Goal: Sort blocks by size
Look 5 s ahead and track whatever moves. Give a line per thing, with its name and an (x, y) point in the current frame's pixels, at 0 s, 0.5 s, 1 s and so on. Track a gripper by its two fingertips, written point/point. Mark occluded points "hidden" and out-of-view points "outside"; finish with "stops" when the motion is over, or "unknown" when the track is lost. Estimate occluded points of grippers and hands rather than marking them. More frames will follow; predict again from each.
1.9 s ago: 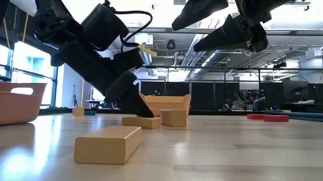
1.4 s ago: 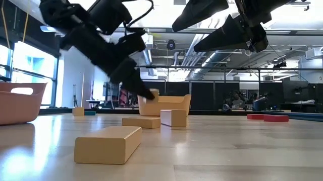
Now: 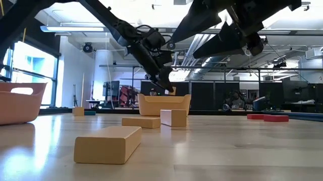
long tan block: (141, 122) (141, 122) (141, 122) (141, 122) (141, 122) (142, 119) (142, 114) (148, 80) (280, 21) hidden hidden
thick tan block: (174, 118) (174, 118) (174, 118) (174, 118) (174, 118) (180, 118) (191, 118) (199, 118) stops
robot's left gripper: (169, 91)/(171, 91) (167, 92)/(169, 93) (172, 88)/(176, 85) (153, 65)/(152, 60) (125, 32)/(120, 26) (119, 41)/(115, 35) (120, 42)/(116, 37) (119, 49)/(115, 46) (120, 51)/(117, 48) (121, 50)/(119, 47) (122, 50)/(121, 47)
robot's right gripper: (174, 39)/(194, 55) (176, 42)/(195, 57) (172, 45)/(192, 59) (159, 49)/(179, 67) (120, 83)/(141, 89) (130, 114)/(146, 114) (143, 128)/(151, 125) (149, 82)/(154, 84) (281, 17)/(280, 30) outside outside

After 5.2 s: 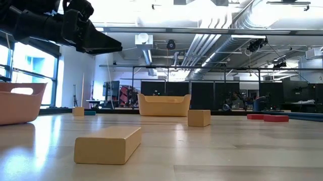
robot's left gripper: (122, 48)/(121, 46) (122, 49)/(121, 46) (125, 34)/(123, 29) (130, 14)/(127, 7) outside (96, 16)/(84, 13) (107, 31)/(99, 27) (120, 43)/(120, 43) (115, 60)/(115, 58) (103, 59)/(88, 62) (127, 94)/(68, 113)
robot's right gripper: outside outside (268, 7)/(275, 27) (178, 56)/(189, 64) (150, 29)/(164, 47) (146, 35)/(162, 49) (143, 53)/(158, 63) (165, 88)/(174, 86) (205, 100)/(209, 95) (200, 78)/(205, 80) (235, 36)/(238, 48)

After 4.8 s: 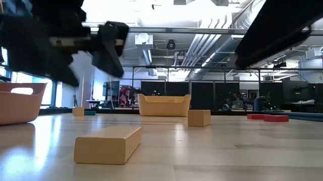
long tan block: (108, 144) (118, 141) (127, 139) (149, 135) (191, 130) (193, 131) (227, 111) (271, 86) (298, 70) hidden hidden
robot's left gripper: (118, 76)/(82, 84) (141, 124)/(70, 144) (128, 159)/(75, 165) (169, 142)/(152, 147) (184, 137)/(182, 138) (181, 137)/(177, 139) (188, 134)/(185, 136) (188, 135)/(181, 138) (191, 136)/(175, 141) (191, 136)/(175, 140) (193, 88)/(184, 88)
robot's right gripper: (236, 59)/(237, 68) (228, 35)/(233, 47) (229, 26)/(236, 44) (247, 15)/(254, 42) (231, 95)/(240, 102) (212, 118)/(214, 118) (238, 126)/(239, 131) (203, 138)/(209, 138) outside outside outside

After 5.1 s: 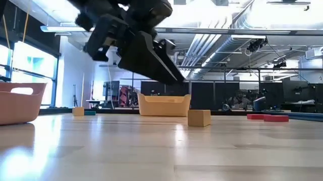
small tan cube: (78, 112) (78, 112) (78, 112) (78, 112) (78, 112) (79, 112) (95, 102) (160, 82) hidden hidden hidden
robot's left gripper: (184, 82)/(176, 83) (143, 54)/(141, 54) (98, 80)/(100, 84) (72, 95)/(77, 100) (75, 106)/(83, 109) (77, 116)/(82, 117) (97, 105)/(98, 105) (161, 84)/(162, 84) (168, 90)/(173, 90) (158, 65)/(161, 63) (148, 61)/(146, 55)
robot's right gripper: outside outside (220, 45)/(234, 52) (201, 83)/(213, 82) (205, 80)/(216, 80) (198, 62)/(211, 69) (192, 48)/(206, 60) (187, 42)/(203, 57) (187, 41)/(203, 58) (178, 51)/(194, 63) (162, 98)/(173, 97)

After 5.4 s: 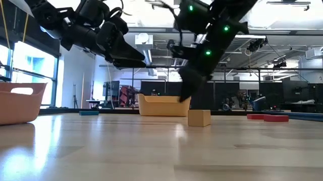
flat red block: (276, 119) (276, 119) (274, 119) (245, 120) (230, 121) (234, 121) (260, 89) hidden hidden hidden hidden
robot's left gripper: (146, 66)/(145, 59) (145, 67)/(145, 63) (144, 70)/(144, 66) (144, 69)/(144, 65) (144, 70)/(144, 66) (143, 71)/(143, 66) (143, 69)/(143, 64) (143, 53)/(141, 45) (138, 56)/(136, 48) (139, 62)/(139, 55) (168, 63)/(173, 56)
robot's right gripper: (179, 101)/(185, 96) (257, 98)/(266, 93) (273, 117)/(281, 114) (237, 100)/(240, 101) (234, 105)/(223, 106) (241, 129)/(226, 124) (253, 105)/(249, 104) outside outside outside (202, 22)/(214, 38)

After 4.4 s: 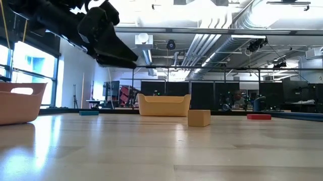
thick tan block: (199, 118) (199, 116) (199, 114) (198, 112) (205, 117) (185, 110) (130, 88) hidden (1, 88) stops
robot's left gripper: (136, 67)/(137, 60) (158, 55)/(161, 47) (202, 89)/(213, 88) (200, 112)/(214, 113) (193, 121)/(205, 126) (204, 129)/(210, 132) (129, 99)/(127, 103) outside outside outside (26, 52)/(24, 43)
robot's right gripper: outside (210, 15)/(220, 33) (202, 23)/(214, 36) (208, 16)/(219, 31) (208, 16)/(219, 32) (208, 16)/(219, 32) (208, 17)/(219, 34) (208, 18)/(220, 33) (208, 18)/(220, 33) (208, 18)/(220, 33) (204, 21)/(217, 36)

